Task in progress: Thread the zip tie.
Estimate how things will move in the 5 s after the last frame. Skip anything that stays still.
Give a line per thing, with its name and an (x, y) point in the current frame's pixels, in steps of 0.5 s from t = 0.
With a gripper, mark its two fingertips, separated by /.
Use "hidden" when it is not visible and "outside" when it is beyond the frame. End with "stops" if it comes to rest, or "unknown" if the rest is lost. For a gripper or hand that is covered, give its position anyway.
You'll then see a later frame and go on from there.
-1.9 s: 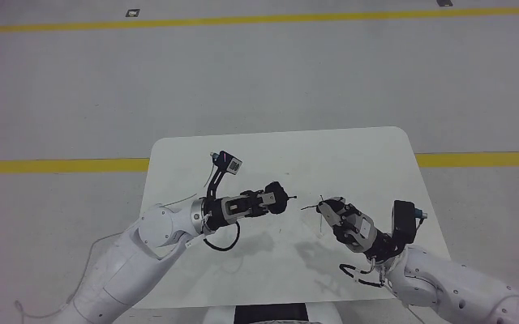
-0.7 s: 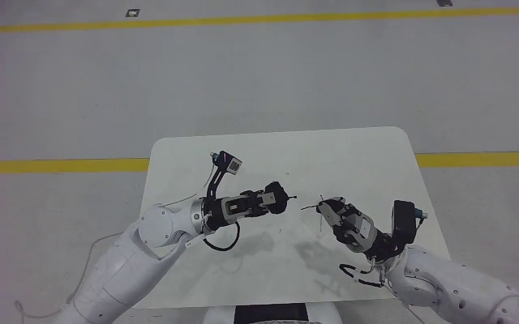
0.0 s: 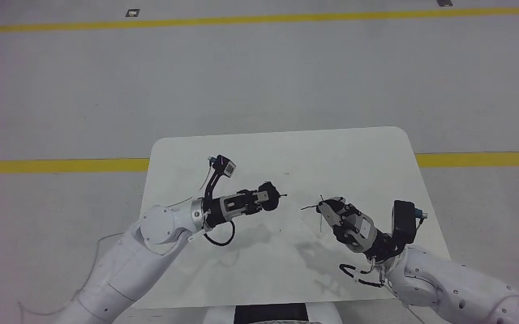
black zip tie: (321, 205) (319, 202) (319, 199) (315, 192) (313, 178) (316, 169) (316, 168) (312, 167) (308, 165) stops
black zip tie: (269, 198) (266, 198) (266, 198) (266, 198) (266, 198) (267, 197) (268, 192) (269, 180) stops
left gripper: (280, 194)/(278, 198) (277, 194)/(275, 198) (277, 194)/(275, 198) (277, 194)/(275, 198) (277, 194)/(275, 198) (277, 194)/(275, 197) (279, 189)/(277, 192) (279, 176)/(278, 179) stops
right gripper: (318, 205)/(320, 202) (316, 202)/(319, 199) (317, 200)/(319, 197) (314, 193)/(315, 191) (311, 178)/(313, 176) (314, 168)/(317, 167) (314, 166)/(317, 166) (310, 165)/(313, 166) (307, 163)/(309, 163) stops

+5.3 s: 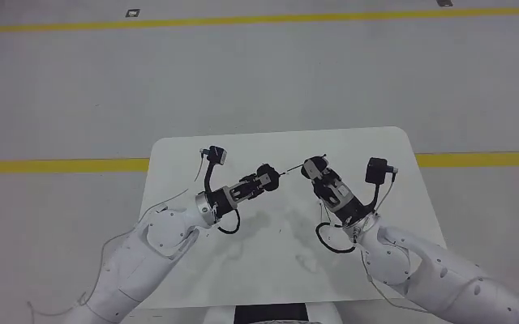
black zip tie: (307, 164) (307, 166) (305, 167) (304, 166) (302, 165) (301, 166) (298, 168) (295, 169) (293, 171) (292, 172) (296, 167)
right gripper: (306, 161)/(308, 162) (306, 163)/(308, 164) (304, 164)/(307, 164) (303, 163)/(306, 163) (302, 162)/(304, 163) (300, 163)/(302, 164) (297, 165)/(299, 165) (295, 166)/(297, 167) (292, 168)/(295, 168) (293, 171)/(300, 169) (307, 179)/(332, 164)

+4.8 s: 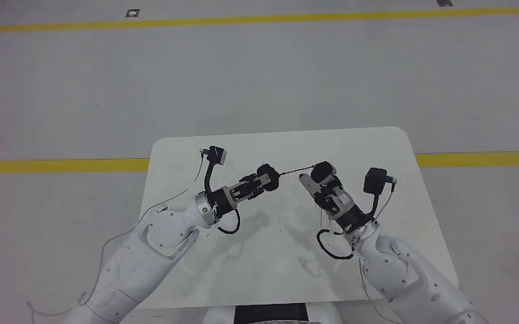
black zip tie: (295, 171) (297, 161) (297, 155) (300, 152) (300, 147) (294, 143) (290, 144) (290, 144) (291, 143) (292, 145) (292, 149)
black zip tie: (268, 179) (272, 175) (274, 171) (278, 169) (279, 166) (274, 163) stops
left gripper: (279, 174)/(277, 177) (281, 168)/(281, 172) (282, 164)/(284, 168) (286, 163)/(288, 166) (287, 160)/(288, 163) (282, 157)/(283, 160) stops
right gripper: (300, 175)/(318, 166) (318, 186)/(354, 160) (311, 186)/(352, 155) (302, 180)/(345, 147) (296, 175)/(340, 141) (287, 172)/(326, 140) (287, 161)/(306, 146) (286, 159)/(297, 149) (285, 159)/(292, 151) (285, 160)/(289, 154) (286, 161)/(289, 157)

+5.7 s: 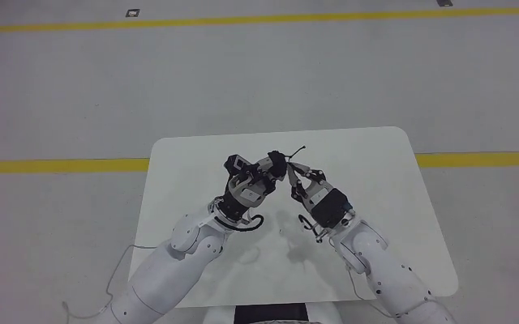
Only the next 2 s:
black zip tie: (292, 156) (289, 164) (288, 163) (286, 156) (277, 155)
black zip tie: (276, 161) (276, 161) (274, 160) (266, 157) (258, 158)
left gripper: (283, 155)/(285, 158) (285, 155)/(287, 158) (282, 153)/(284, 156) (271, 150)/(272, 152) (263, 150)/(265, 152)
right gripper: (287, 164)/(289, 162) (287, 169)/(289, 167) (292, 169)/(298, 165) (312, 167)/(339, 151) (319, 168)/(354, 151)

